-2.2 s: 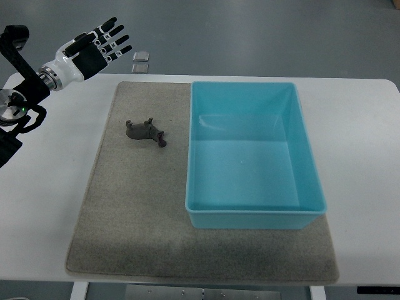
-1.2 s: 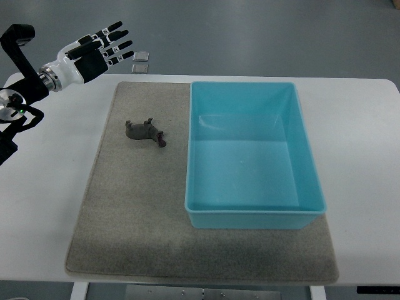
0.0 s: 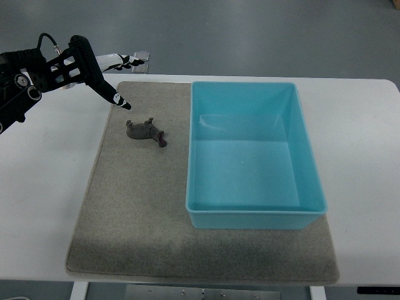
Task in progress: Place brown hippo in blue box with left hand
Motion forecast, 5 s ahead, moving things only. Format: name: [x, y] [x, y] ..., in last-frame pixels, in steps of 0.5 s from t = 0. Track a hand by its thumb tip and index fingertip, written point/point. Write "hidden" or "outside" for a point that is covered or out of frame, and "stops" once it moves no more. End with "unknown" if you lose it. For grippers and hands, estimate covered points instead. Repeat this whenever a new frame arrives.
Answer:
brown toy hippo: [146, 132] [146, 132] [146, 132] [146, 132] [146, 132] [146, 132] [145, 132] [143, 131] [141, 124] [139, 117] [139, 95]
black and white robot hand: [131, 108]/[144, 62] [134, 122]/[155, 77] [131, 134]/[157, 92] [137, 147]/[165, 108] [139, 147]/[166, 111] [143, 144]/[162, 122] [145, 139]/[158, 126] [146, 135]/[156, 127] [144, 129]/[153, 121] [141, 122]/[150, 114] [141, 100]/[150, 92]

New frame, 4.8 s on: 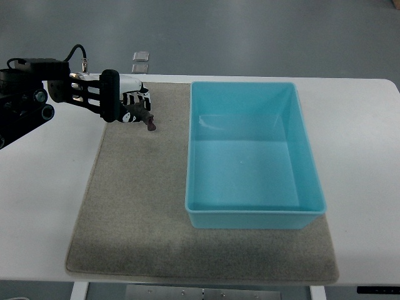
brown toy hippo: [138, 113] [141, 73] [198, 80] [213, 107] [229, 135] [241, 157] [241, 159] stops
black and white robot hand: [140, 119]/[149, 111] [141, 79]/[151, 71] [196, 86]/[208, 78] [212, 109]/[230, 96] [227, 131]/[252, 114] [239, 141]/[267, 118] [237, 106]/[257, 69] [218, 71]/[227, 30] [176, 42]/[174, 13] [132, 39]/[133, 21] [97, 38]/[100, 28]

